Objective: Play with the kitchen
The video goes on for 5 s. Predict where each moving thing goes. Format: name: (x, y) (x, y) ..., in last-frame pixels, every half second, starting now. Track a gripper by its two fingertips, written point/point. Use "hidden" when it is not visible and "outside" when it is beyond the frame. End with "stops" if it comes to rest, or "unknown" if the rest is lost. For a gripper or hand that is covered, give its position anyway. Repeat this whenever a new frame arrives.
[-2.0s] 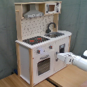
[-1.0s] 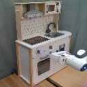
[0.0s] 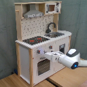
gripper: (45, 52)/(51, 51) (43, 52)/(48, 51) (41, 53)/(46, 51) (38, 53)/(44, 50) (35, 52)/(41, 50) (36, 53)/(39, 52) (38, 52)/(38, 52) stops

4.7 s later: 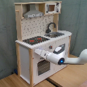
gripper: (38, 52)/(38, 52) (38, 52)/(38, 52) (37, 52)/(37, 52) (37, 52)/(37, 52) (37, 52)/(37, 52) (37, 50)/(38, 54) (38, 49)/(40, 55) (41, 48)/(43, 54) (44, 46)/(46, 53) (45, 44)/(47, 50) (46, 43)/(48, 48)

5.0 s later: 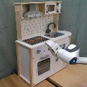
gripper: (46, 43)/(48, 48) (47, 43)/(51, 47) (49, 44)/(54, 46) (51, 44)/(56, 46) (53, 45)/(59, 46) (55, 46)/(61, 46) (57, 46)/(63, 45) (59, 40)/(65, 39) (58, 42)/(64, 41) (58, 44)/(63, 43) (56, 46)/(61, 44)

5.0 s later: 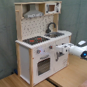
gripper: (56, 46)/(61, 44) (54, 46)/(60, 44) (52, 46)/(57, 44) (49, 46)/(54, 44) (47, 48)/(52, 45) (48, 48)/(50, 47) (50, 47)/(50, 47) stops

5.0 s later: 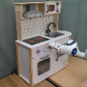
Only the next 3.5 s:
gripper: (50, 47)/(50, 47) (50, 47)/(50, 47) (50, 47)/(50, 47) (50, 47)/(50, 47) (50, 47)/(50, 47) (50, 45)/(51, 49) (49, 45)/(51, 51) (50, 45)/(52, 51)

